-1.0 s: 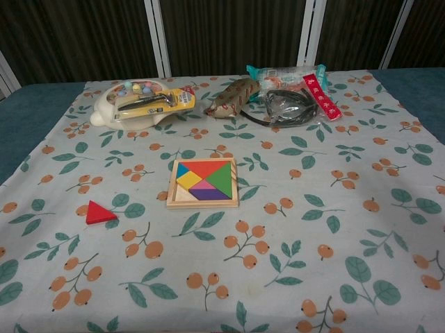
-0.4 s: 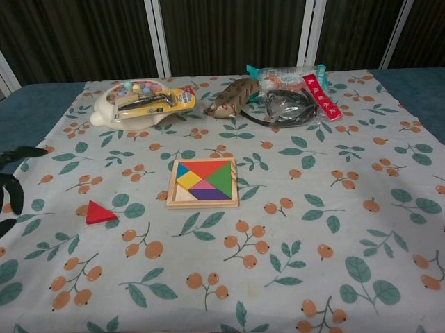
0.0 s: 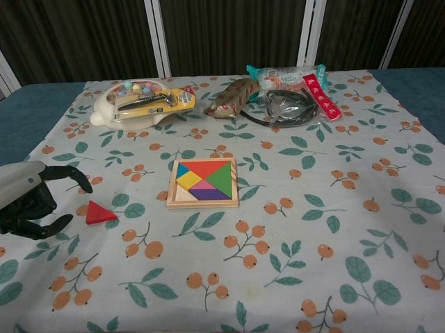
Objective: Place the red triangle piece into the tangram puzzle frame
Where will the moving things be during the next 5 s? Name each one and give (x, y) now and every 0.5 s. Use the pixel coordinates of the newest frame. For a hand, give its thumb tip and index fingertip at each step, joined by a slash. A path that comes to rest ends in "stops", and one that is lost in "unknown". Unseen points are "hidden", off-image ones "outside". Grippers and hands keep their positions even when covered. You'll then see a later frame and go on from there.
red triangle piece: (99, 214) (99, 214) (99, 214) (98, 213) (103, 205) (132, 184) (172, 191) (182, 187) (181, 186) (183, 188) (183, 193)
left robot hand: (72, 216)/(91, 191) (97, 216)/(113, 191) (102, 223)/(116, 200) (98, 223)/(110, 205) (104, 215)/(111, 200) (132, 195)/(139, 180) (172, 201)/(178, 186) (183, 197)/(189, 182) (182, 197)/(189, 182) (183, 198)/(190, 184) (186, 197)/(193, 182)

